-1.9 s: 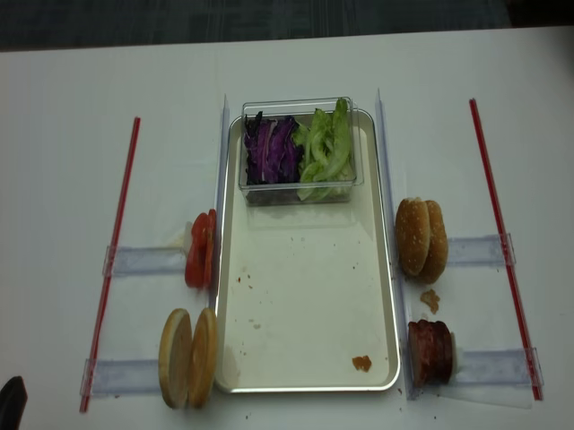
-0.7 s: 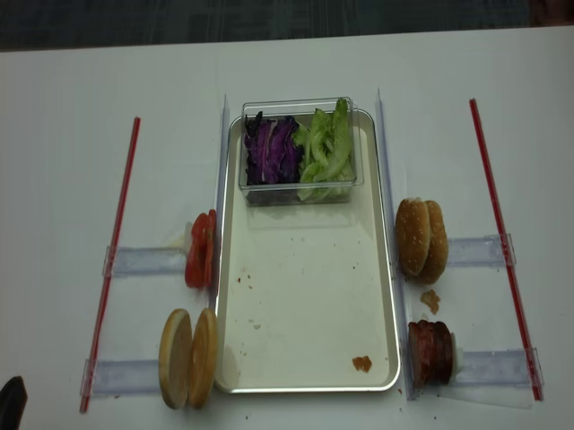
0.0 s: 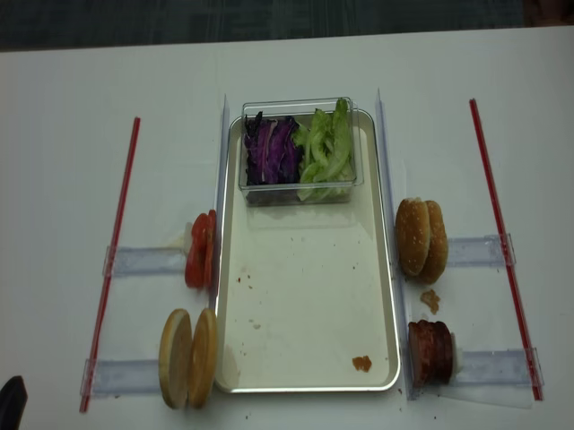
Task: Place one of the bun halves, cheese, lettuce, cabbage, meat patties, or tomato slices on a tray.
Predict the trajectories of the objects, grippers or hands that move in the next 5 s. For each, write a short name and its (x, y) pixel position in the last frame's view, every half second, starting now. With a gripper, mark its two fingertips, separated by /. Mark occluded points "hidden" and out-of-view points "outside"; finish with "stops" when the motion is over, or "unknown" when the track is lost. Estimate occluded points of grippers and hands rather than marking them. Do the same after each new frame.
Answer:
black robot gripper: (17, 376)/(22, 378) (17, 376)/(22, 378) (22, 378)/(26, 379) (26, 376)/(30, 378) (32, 370)/(37, 371) (51, 353)/(56, 353) (70, 336)/(75, 334) (85, 330)/(91, 326) (99, 330)/(105, 326) (125, 343)/(132, 339) (153, 365)/(162, 363)

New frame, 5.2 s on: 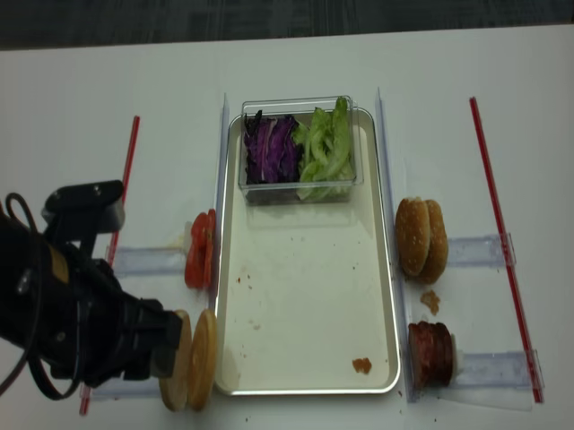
plain bun half with pale cut face: (204, 358) (204, 358) (204, 358) (204, 358) (204, 358) (204, 358) (202, 359) (198, 361) (194, 363) stops
black robot gripper: (161, 376)/(170, 374) (173, 367)/(187, 366) (184, 358)/(204, 358) (189, 348)/(222, 350) (191, 346)/(224, 348) (192, 348)/(226, 352) (191, 350)/(223, 354) (189, 350)/(215, 353) (187, 350)/(206, 353) (186, 351)/(202, 353) (185, 350)/(201, 352)

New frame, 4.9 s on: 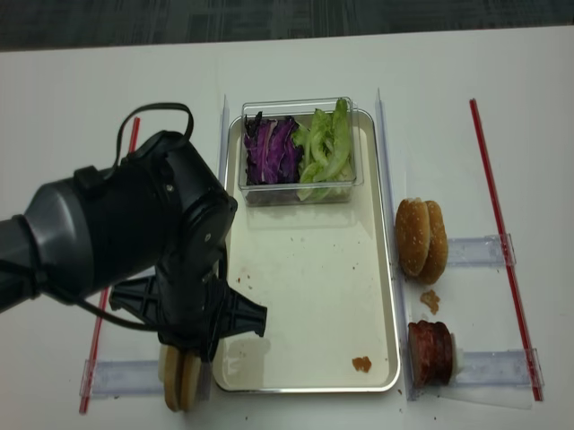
plain bun half with pale cut face: (191, 362) (191, 360) (197, 346) (204, 331) (217, 316) (241, 296) (261, 285) (284, 276) (315, 274) (322, 280) (322, 290)
plain golden bun half: (176, 361) (176, 362) (181, 359) (187, 350) (194, 344) (203, 337) stops
black robot gripper: (185, 349)/(201, 352) (185, 348)/(201, 351) (191, 334)/(207, 337) (199, 318)/(215, 322) (210, 304)/(227, 307) (230, 284)/(245, 287) (247, 277)/(260, 277) (266, 272)/(277, 269) (294, 273)/(304, 267) (301, 280)/(310, 274) (301, 289)/(310, 283)

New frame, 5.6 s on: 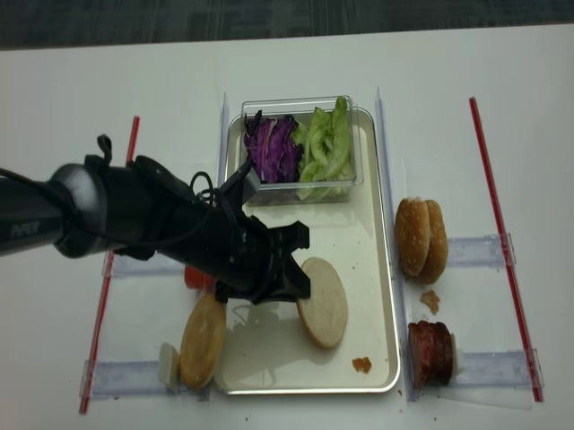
plain bun half with pale cut face: (322, 302) (326, 305) (330, 309) stops
black robot gripper: (301, 300)/(310, 295) (299, 301)/(313, 293) (297, 301)/(315, 292) (292, 300)/(313, 290) (274, 293)/(298, 287) (256, 285)/(282, 285) (219, 281)/(255, 286) (180, 276)/(227, 286) (136, 262)/(191, 273) (83, 235)/(141, 238) (78, 239)/(123, 241)

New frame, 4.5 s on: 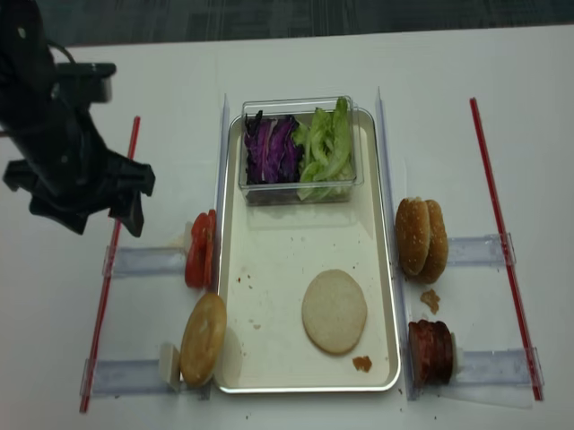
black robot gripper: (81, 234)/(139, 236) (78, 240)/(123, 242) (74, 245)/(106, 247) (69, 254)/(91, 253) (52, 274)/(76, 263) (31, 284)/(54, 266) (27, 319)/(44, 292) (38, 367)/(52, 335) (44, 383)/(57, 354) (47, 387)/(61, 363) (51, 391)/(66, 372)

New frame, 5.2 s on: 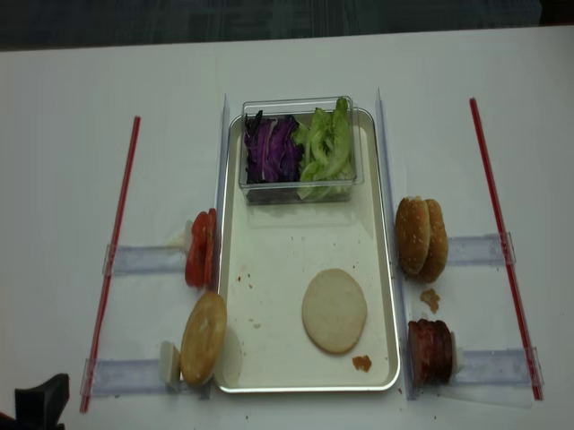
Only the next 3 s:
black robot gripper: (52, 392)/(67, 375) (48, 377)/(55, 379) (44, 381)/(49, 382) stops

